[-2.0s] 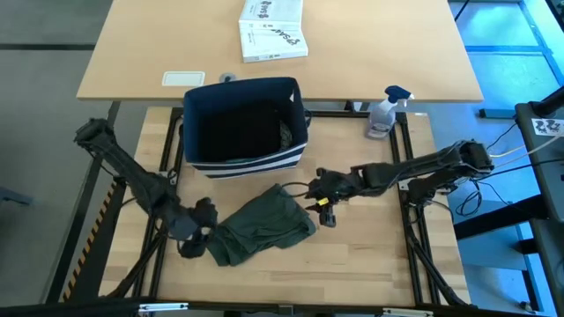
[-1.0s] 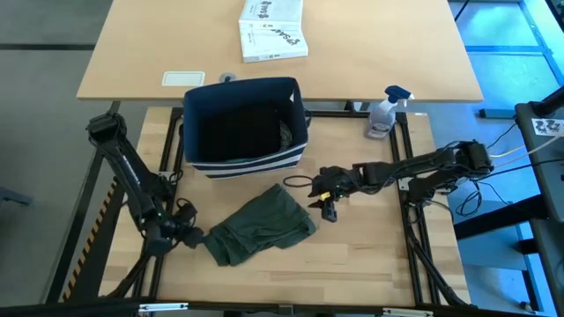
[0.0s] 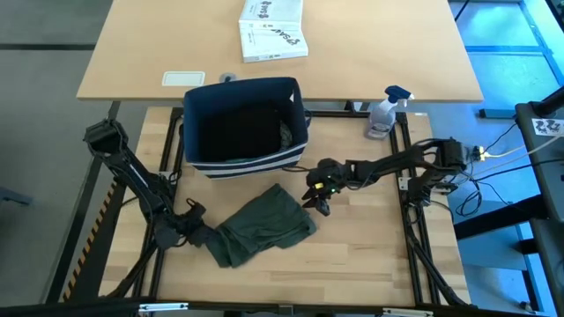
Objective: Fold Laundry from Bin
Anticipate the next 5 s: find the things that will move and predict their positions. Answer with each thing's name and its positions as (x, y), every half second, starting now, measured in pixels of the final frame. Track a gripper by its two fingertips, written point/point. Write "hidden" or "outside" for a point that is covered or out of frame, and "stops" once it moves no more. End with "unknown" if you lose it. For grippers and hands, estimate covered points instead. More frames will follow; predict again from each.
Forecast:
dark green shirt: (262, 226) (263, 228) (263, 230) (264, 229) (266, 230) (265, 232) (264, 234) (262, 237) (263, 244) (263, 231) (256, 185)
robot's left gripper: (218, 235)/(221, 239) (219, 237)/(221, 241) (221, 239)/(223, 243) (222, 241)/(224, 245) (227, 241)/(229, 245) (227, 248)/(227, 248) (226, 250)/(226, 250) (226, 251)/(226, 251) (230, 261)/(230, 261) (236, 255)/(236, 255) (226, 203)/(226, 203)
robot's right gripper: (302, 207)/(302, 199) (297, 206)/(297, 199) (297, 206)/(297, 199) (297, 206)/(297, 199) (297, 206)/(297, 199) (297, 205)/(298, 199) (296, 214)/(297, 208) (290, 229)/(291, 222) (287, 232)/(287, 231) (290, 226)/(290, 225) (282, 190)/(282, 189)

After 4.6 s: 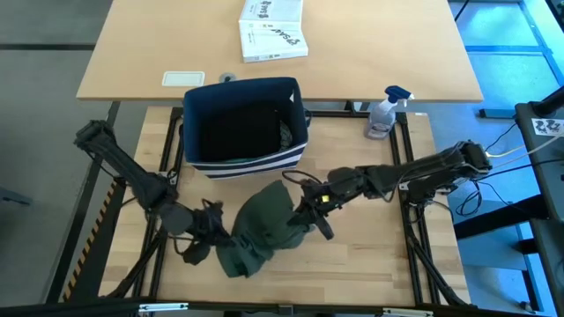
dark green shirt: (263, 227) (254, 175) (249, 139) (248, 128) (248, 120) (251, 121) (253, 122) (254, 122) (255, 121) (258, 107) (265, 78)
navy and white striped fabric bin: (246, 128) (246, 128) (247, 128) (250, 128) (252, 127) (254, 127) (254, 127) (254, 127) (255, 126) (258, 110) (265, 77)
robot's left gripper: (236, 248)/(236, 248) (224, 189)/(224, 189) (212, 125)/(212, 125) (215, 108)/(215, 108) (208, 113)/(209, 114) (208, 102)/(213, 110) (201, 92)/(208, 100) (195, 112)/(204, 116) (191, 116)/(201, 119) (207, 110)/(208, 110) (209, 69)/(209, 70)
robot's right gripper: (287, 223)/(287, 222) (281, 178)/(281, 177) (278, 127)/(278, 126) (270, 112)/(270, 111) (276, 117)/(278, 113) (280, 118)/(285, 109) (300, 111)/(309, 101) (305, 109)/(314, 101) (304, 114)/(312, 106) (305, 110)/(306, 109) (314, 74)/(314, 73)

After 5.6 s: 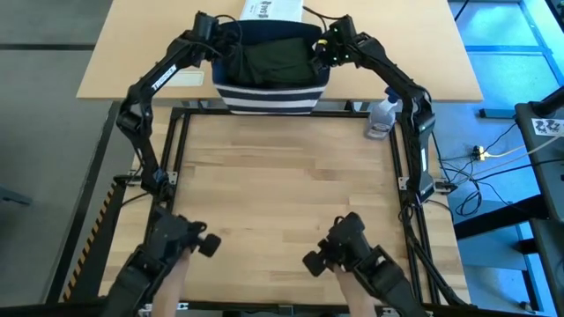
robot's left gripper: (224, 50)/(225, 50) (214, 32)/(222, 38) (212, 19)/(223, 26) (212, 96)/(212, 96) (218, 146)/(218, 146) (229, 151)/(229, 151) (232, 151)/(232, 151) (230, 152)/(230, 152) (228, 144)/(228, 144) stops
robot's right gripper: (315, 61)/(316, 61) (317, 53)/(325, 47) (324, 44)/(330, 38) (328, 98)/(329, 97) (349, 152)/(349, 151) (370, 161)/(370, 160) (368, 154)/(368, 154) (364, 144)/(364, 144) (370, 134)/(370, 134) stops

